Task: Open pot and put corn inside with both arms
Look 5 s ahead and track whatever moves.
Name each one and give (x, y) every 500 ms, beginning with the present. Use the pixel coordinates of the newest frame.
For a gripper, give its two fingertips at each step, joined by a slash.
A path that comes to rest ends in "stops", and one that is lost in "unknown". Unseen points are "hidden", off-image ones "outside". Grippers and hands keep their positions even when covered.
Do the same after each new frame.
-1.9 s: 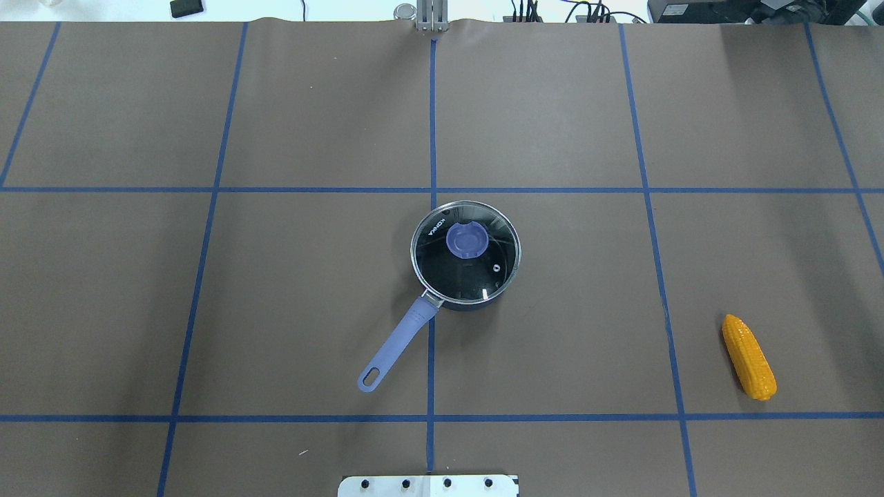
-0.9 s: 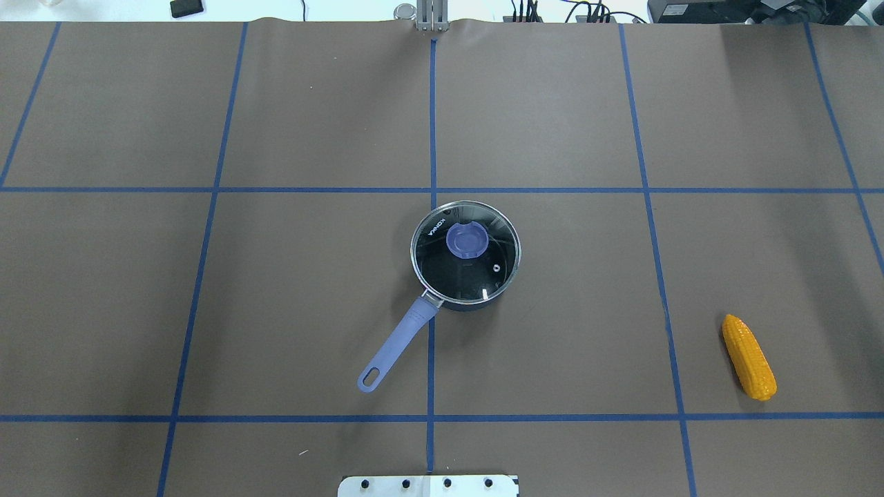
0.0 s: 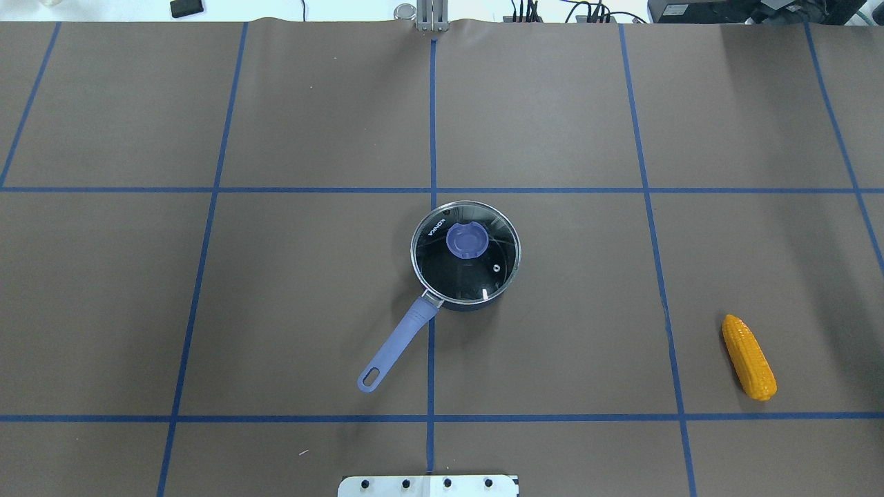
robot's left gripper: outside outside (91, 150)/(147, 161) (271, 200)/(333, 203) (399, 218)/(460, 208) (444, 231)/(501, 216) (441, 240)/(497, 229) (441, 243)/(498, 237) (441, 248)/(497, 243) (452, 251)/(492, 248) (454, 246)/(495, 244)
robot's right gripper: outside (876, 161)/outside (869, 162)/outside stops

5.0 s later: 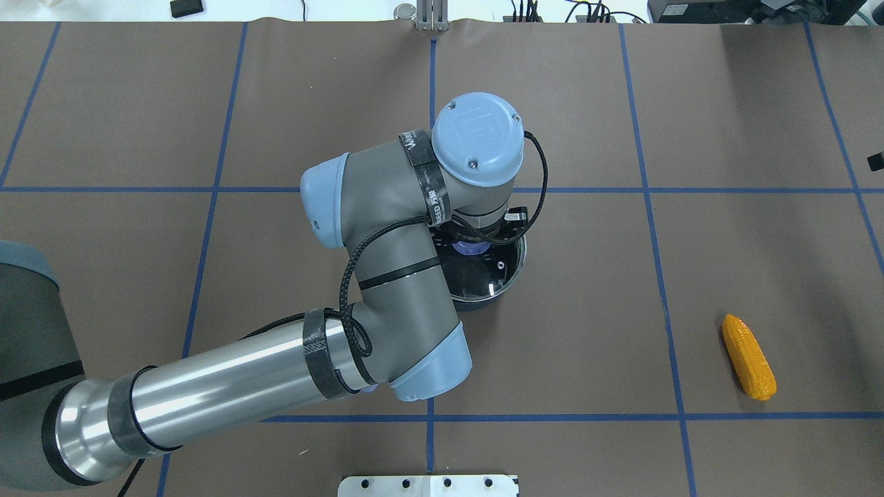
glass lid with blue knob: (470, 248) (404, 226) (299, 211) (155, 232) (74, 275) (31, 304) (23, 311) (26, 313) stops
robot's left gripper: (454, 246)/(495, 244) (402, 222)/(444, 225) (279, 199)/(317, 212) (133, 217)/(165, 238) (41, 264)/(67, 287) (10, 292)/(35, 314) (2, 303)/(26, 325) (5, 302)/(29, 323) (4, 294)/(37, 323) outside/(37, 296) outside
robot's right gripper: (869, 168)/outside (867, 168)/outside (863, 171)/outside (863, 172)/outside (863, 173)/outside (864, 172)/outside (863, 172)/outside (860, 172)/outside (857, 173)/outside (843, 175)/outside (820, 210)/(870, 207)

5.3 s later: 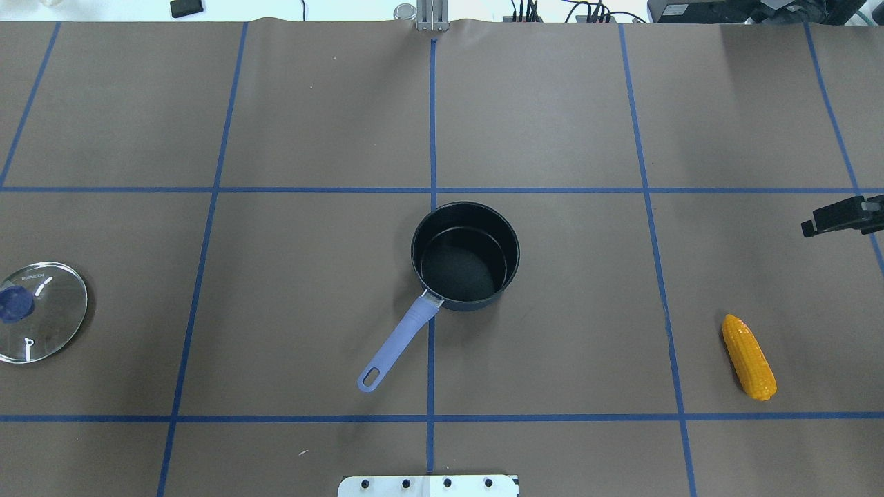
yellow corn cob: (749, 358) (749, 358) (749, 358) (749, 358) (745, 349) (713, 316) (632, 261) (551, 235) (496, 236) (474, 260) (473, 263)
robot's right gripper: (806, 232)/(858, 229) (763, 291)/(815, 289) (727, 339)/(779, 334) (724, 361)/(767, 354) (733, 364)/(755, 360) (707, 328)/(727, 326) (619, 266)/(640, 265) (531, 230)/(554, 232) (471, 230)/(493, 235) (454, 234)/(497, 243) (502, 218)/(556, 228)

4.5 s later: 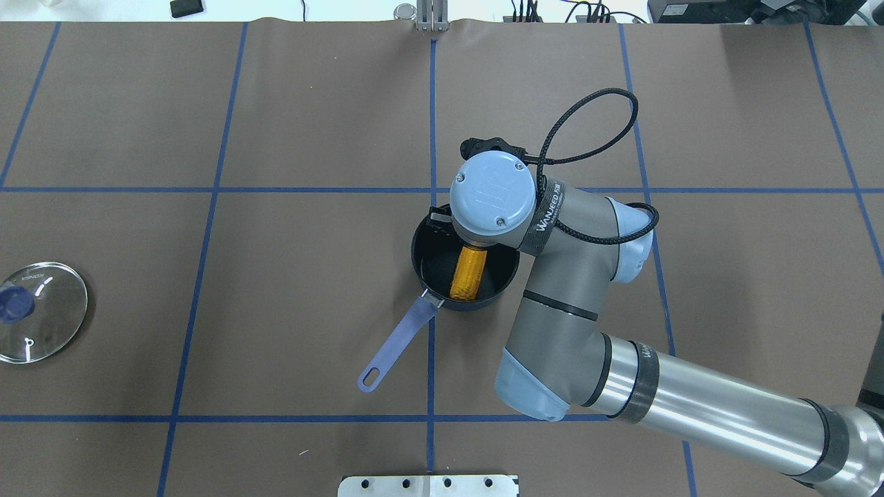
robot's right gripper: (455, 234)/(496, 243) (494, 222)/(548, 232) (592, 169)/(648, 169) (746, 127)/(801, 115) outside outside outside stops

